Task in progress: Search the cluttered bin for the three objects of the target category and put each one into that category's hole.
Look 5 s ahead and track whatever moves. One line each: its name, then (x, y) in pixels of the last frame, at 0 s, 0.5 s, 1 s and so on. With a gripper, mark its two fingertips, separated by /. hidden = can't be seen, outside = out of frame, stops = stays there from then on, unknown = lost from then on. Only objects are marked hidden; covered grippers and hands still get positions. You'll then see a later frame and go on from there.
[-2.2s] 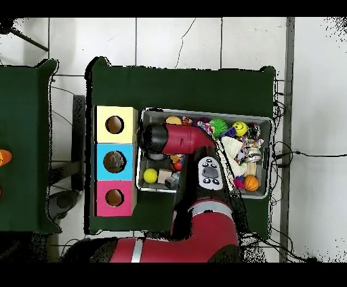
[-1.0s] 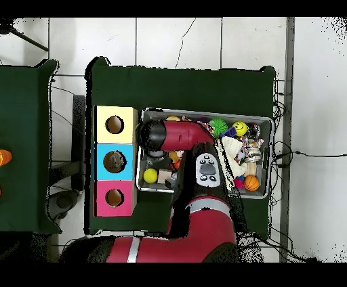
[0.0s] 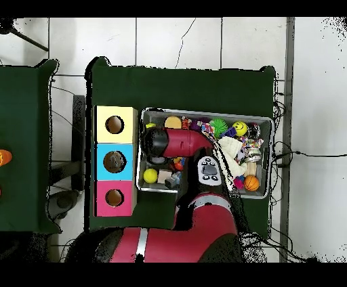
gripper: (159, 152)/(169, 152) (162, 154)/(172, 154) (161, 159)/(171, 159) (160, 158)/(170, 158) (160, 157)/(170, 157) (164, 153)/(165, 153) (165, 152)/(165, 152) (164, 153)/(164, 153) (162, 161)/(164, 161) (158, 162)/(168, 162) (158, 162)/(168, 162)

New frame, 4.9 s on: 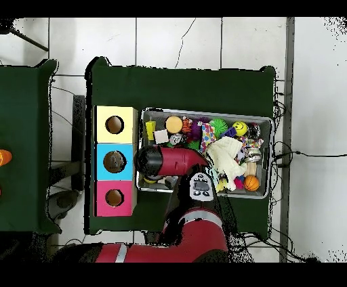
gripper: (158, 162)/(168, 163) (158, 160)/(168, 160) (157, 159)/(167, 159) (157, 159)/(167, 159) (157, 158)/(167, 158) (154, 153)/(164, 153) (155, 142)/(165, 142) (162, 140)/(173, 140) (174, 142)/(184, 142) (170, 142)/(180, 141) (161, 149)/(171, 148)

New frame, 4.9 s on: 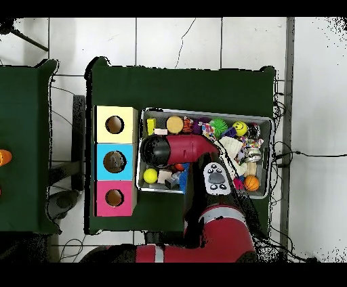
gripper: (163, 147)/(173, 146) (158, 153)/(168, 152) (158, 154)/(167, 153) (160, 151)/(169, 150) (160, 150)/(170, 149) (163, 149)/(167, 149) (163, 149)/(167, 148) (165, 148)/(165, 148) (166, 148)/(166, 148) (168, 147)/(168, 147) (168, 146)/(169, 146)

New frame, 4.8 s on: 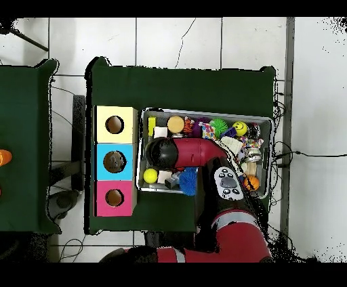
gripper: (169, 146)/(169, 146) (164, 147)/(174, 146) (162, 152)/(172, 151) (155, 166)/(165, 165) (149, 166)/(159, 165) (150, 167)/(160, 166) (159, 166)/(160, 166) (160, 166)/(160, 166) (177, 169)/(177, 169) (206, 179)/(206, 179) (228, 174)/(228, 174)

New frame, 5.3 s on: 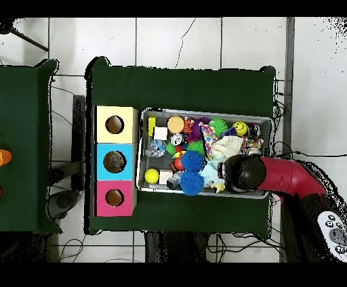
tan plush toy: hidden hidden hidden hidden (224, 181) (228, 188) (230, 191) (230, 191) hidden hidden hidden
gripper: (232, 170)/(232, 170) (228, 167)/(229, 167) (223, 167)/(234, 166) (224, 166)/(234, 165) (226, 167)/(237, 166) (231, 173)/(243, 171) (226, 170)/(238, 169) (193, 160)/(205, 157) (168, 157)/(178, 153) (173, 168)/(183, 165) (178, 175)/(188, 172)

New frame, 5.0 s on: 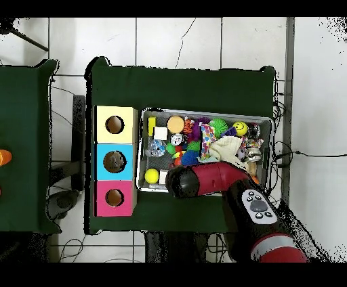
gripper: (177, 175)/(187, 172) (167, 176)/(176, 172) (161, 174)/(170, 170) (159, 171)/(169, 169) (159, 166)/(169, 164) (158, 164)/(168, 162) (155, 160)/(165, 159) (152, 159)/(161, 157) (153, 158)/(162, 157) (153, 158)/(162, 157) (157, 157)/(157, 157)

